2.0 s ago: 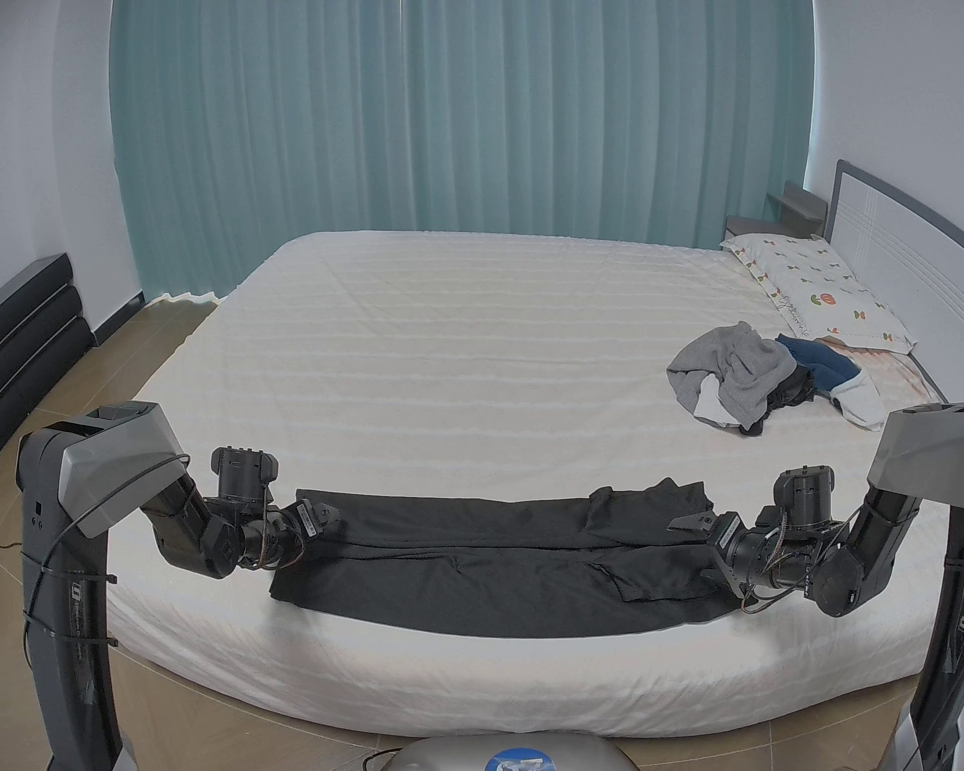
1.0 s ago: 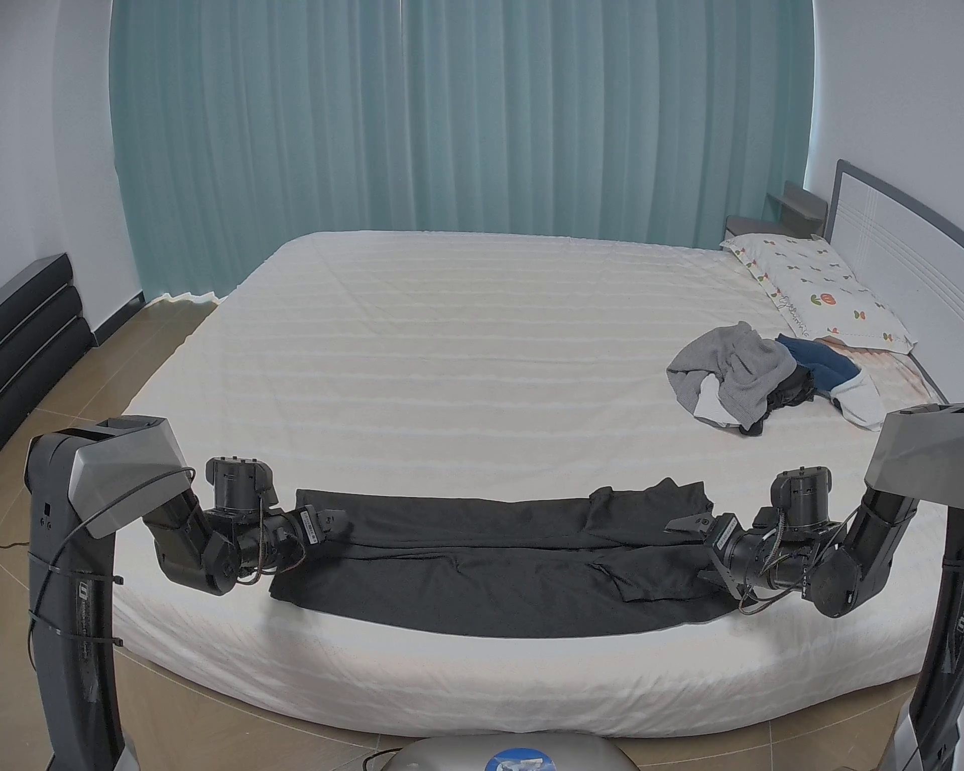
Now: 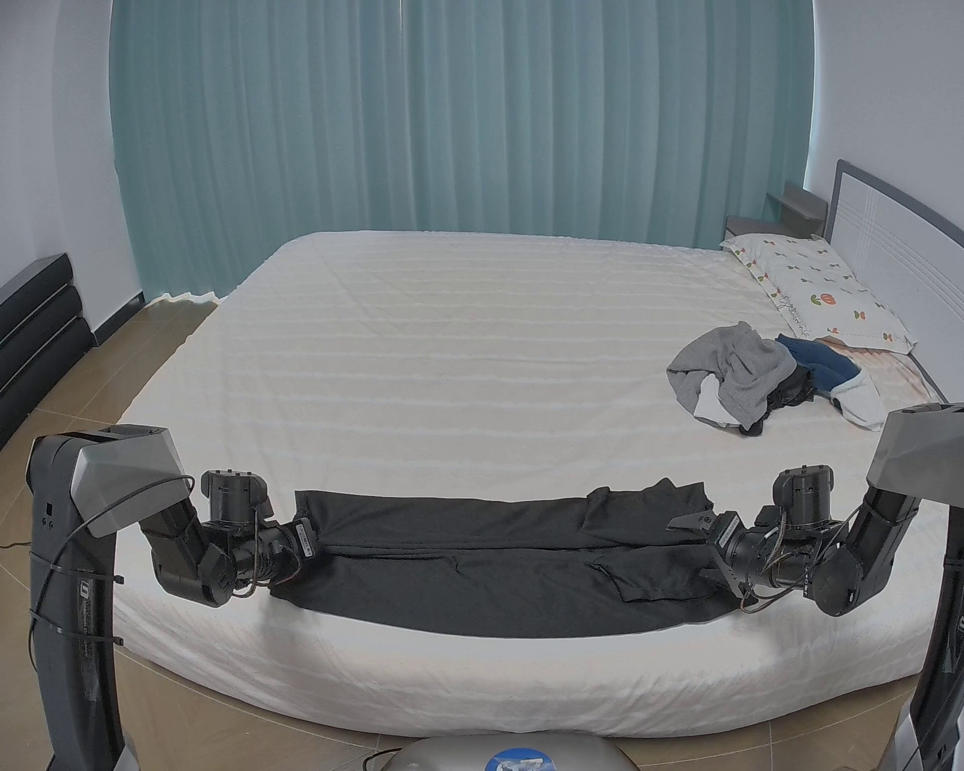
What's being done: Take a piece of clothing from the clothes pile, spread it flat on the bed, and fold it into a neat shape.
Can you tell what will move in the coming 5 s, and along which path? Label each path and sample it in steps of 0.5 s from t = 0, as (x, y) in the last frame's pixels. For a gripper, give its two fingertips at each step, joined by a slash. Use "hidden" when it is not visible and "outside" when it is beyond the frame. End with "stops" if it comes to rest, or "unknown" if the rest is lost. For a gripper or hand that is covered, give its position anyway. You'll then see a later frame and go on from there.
black trousers: (509, 563) (505, 560) (500, 559) (493, 554) (486, 549) (485, 546) (477, 544) (441, 548) (406, 551) (378, 554) (378, 554)
robot's left gripper: (309, 536)/(313, 535) (296, 515)/(300, 513) (288, 519)/(292, 516) (269, 507)/(272, 504) (271, 506)/(274, 504) (302, 493)/(306, 490) (323, 488)/(327, 485) (379, 489)/(384, 486) (422, 493)/(427, 490) (411, 522)/(472, 490) (387, 520)/(443, 476)
robot's right gripper: (674, 519)/(704, 565) (681, 513)/(709, 561) (682, 513)/(710, 560) (691, 505)/(717, 554) (695, 502)/(721, 550) (705, 494)/(729, 543) (714, 486)/(735, 538) (710, 490)/(731, 542) (708, 494)/(730, 546) stops

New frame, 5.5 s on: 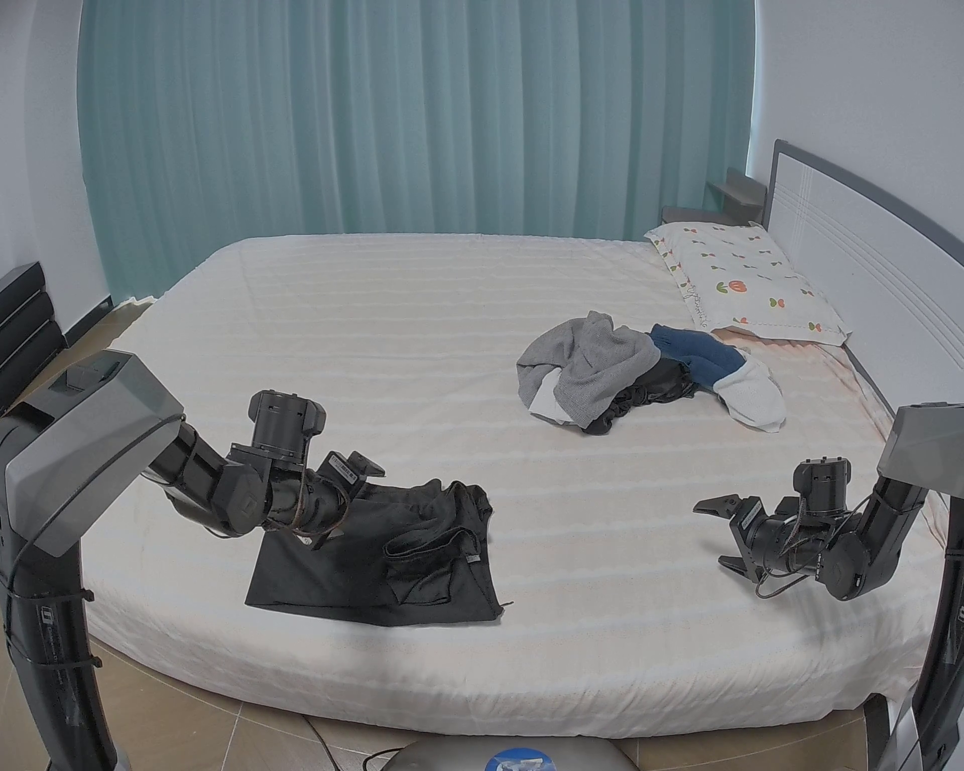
black trousers: (378, 554) (401, 554) (464, 556) (535, 556) (554, 558) (574, 561) (584, 562) (589, 562) (590, 567) (594, 589) (595, 595)
robot's left gripper: (338, 533)/(376, 476) (325, 540)/(357, 481) stops
robot's right gripper: (699, 502)/(722, 552) (695, 501)/(719, 550) (690, 491)/(717, 540) (671, 497)/(711, 537) (638, 518)/(693, 546) (615, 531)/(669, 552) (676, 558)/(680, 560) (697, 560)/(706, 562) (691, 511)/(736, 536) (671, 471)/(707, 510) (665, 498)/(687, 522)

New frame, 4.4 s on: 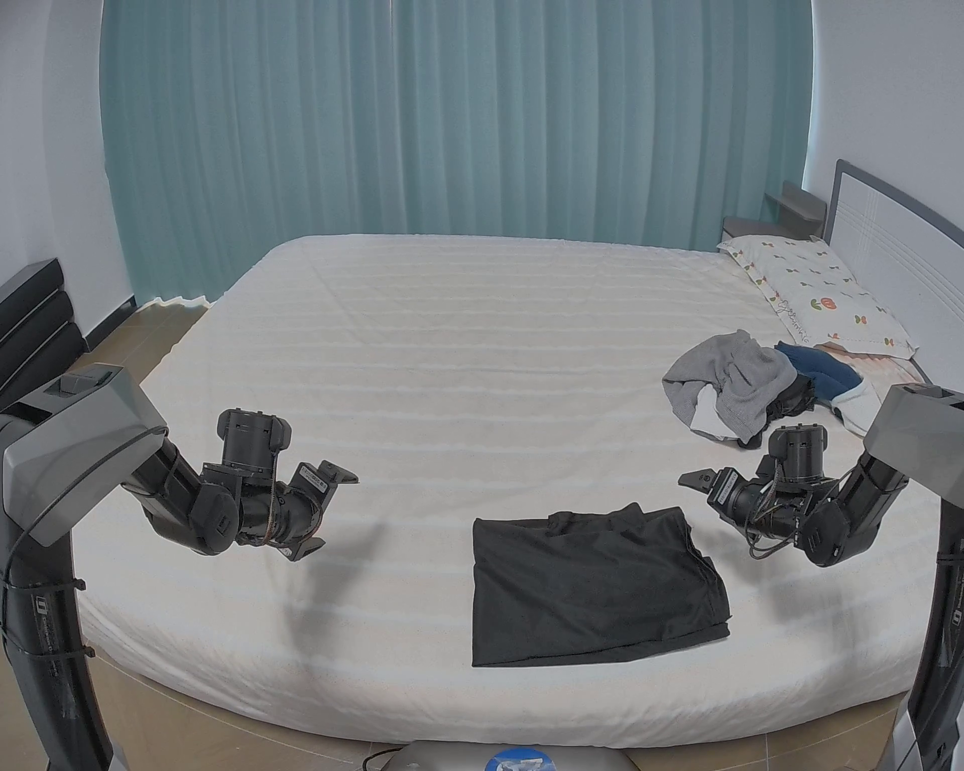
black trousers: (593, 587) (595, 595) (595, 593) (597, 592) (598, 593) (596, 584) (593, 564) stops
robot's right gripper: (680, 472)/(718, 509) (660, 488)/(693, 523) (689, 505)/(690, 507) (700, 505)/(702, 507) (690, 497)/(717, 529) (686, 538)/(724, 561) (695, 552)/(719, 565) (724, 573)/(726, 574) (710, 562)/(742, 572) (692, 470)/(721, 511) (682, 477)/(700, 503)

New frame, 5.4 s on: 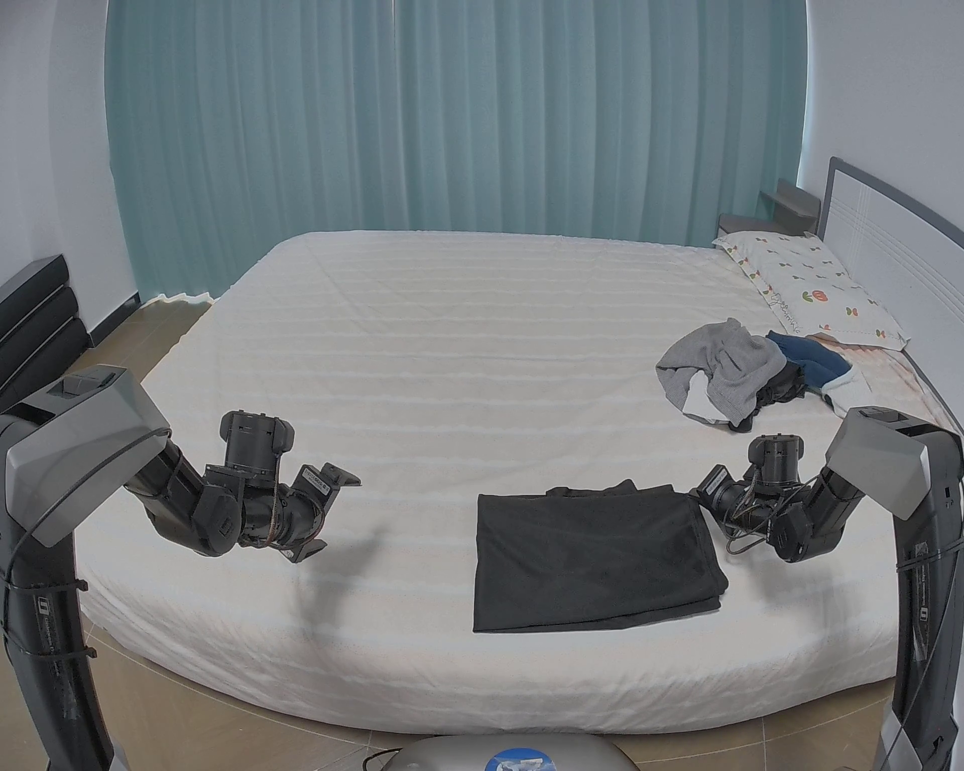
black trousers: (595, 559) (595, 557) (595, 557) (595, 557) (595, 557) (595, 557) (595, 557) (595, 557) (560, 562) (503, 565) (500, 572)
robot's left gripper: (325, 543)/(358, 485) (325, 543)/(358, 485) (325, 543)/(358, 485) (325, 544)/(358, 485) (325, 544)/(358, 485) (325, 544)/(358, 485) (325, 543)/(357, 485) (327, 541)/(360, 483) (345, 543)/(380, 484) (346, 541)/(386, 487) (353, 542)/(402, 506)
robot's right gripper: (694, 487)/(695, 489) (699, 480)/(700, 483) (690, 462)/(715, 504) (698, 531)/(726, 561) (711, 560)/(719, 567) (722, 575)/(724, 576) (714, 565)/(740, 581) (724, 508)/(746, 550) (726, 489)/(744, 533) stops

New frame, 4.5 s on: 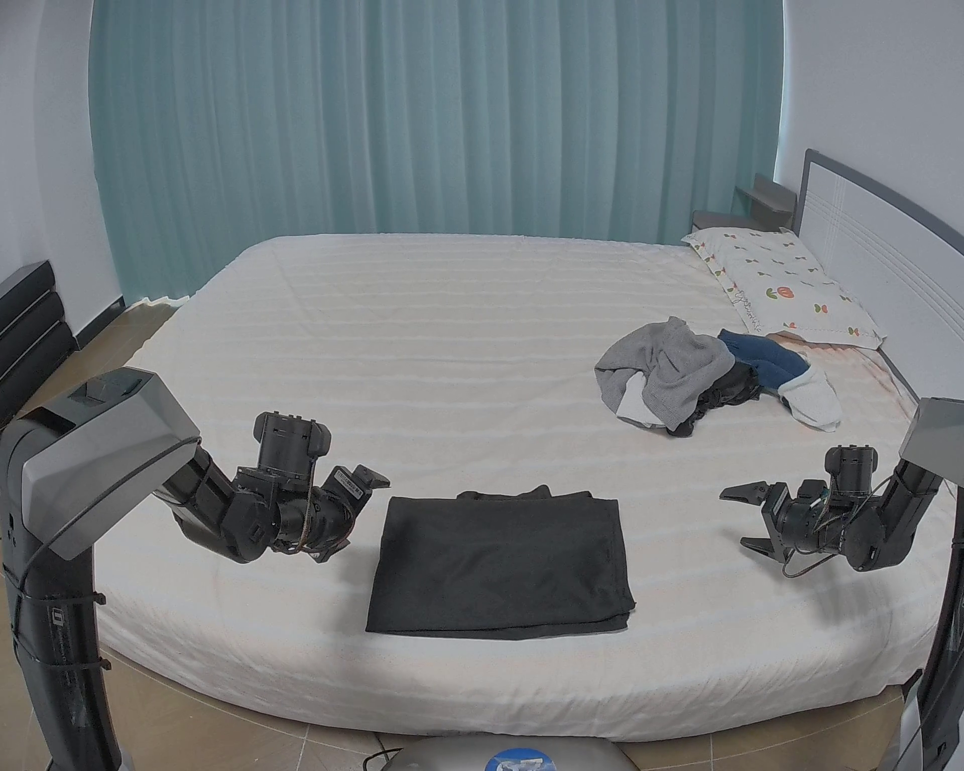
robot's left gripper: (346, 541)/(386, 487) (353, 542)/(402, 506) (363, 567)/(415, 536) (365, 569)/(415, 540) (387, 557)/(390, 555) (382, 557)/(385, 555) stops
robot's right gripper: (723, 490)/(743, 534) (723, 491)/(743, 535) (723, 491)/(742, 535) (722, 491)/(742, 536) (722, 492)/(742, 536) (722, 492)/(742, 536) (722, 491)/(742, 536) (698, 496)/(721, 541) (673, 507)/(701, 551) (653, 504)/(682, 548) (631, 516)/(664, 558)

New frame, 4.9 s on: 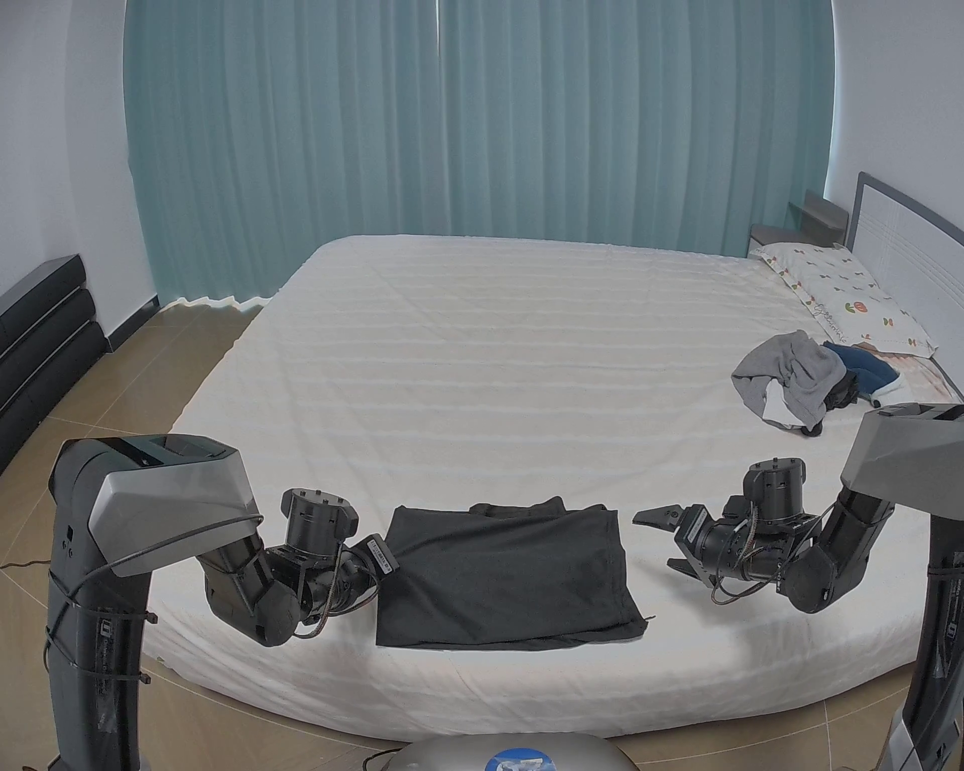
robot's left gripper: (381, 562)/(384, 560) (382, 563)/(385, 561) (380, 564)/(387, 559) (356, 575)/(408, 543) (332, 535)/(371, 489) (288, 500)/(330, 454) (227, 465)/(280, 424) (133, 441)/(194, 411) (53, 489)/(118, 482) (5, 566)/(69, 585) outside/(12, 598)
robot's right gripper: (635, 513)/(668, 556) (627, 517)/(659, 561) (625, 519)/(658, 563) (626, 520)/(658, 564) (632, 514)/(665, 558) (661, 502)/(702, 541) (686, 469)/(739, 506) (804, 500)/(860, 516) (903, 553)/(946, 562) (939, 608)/outside (946, 620)/outside

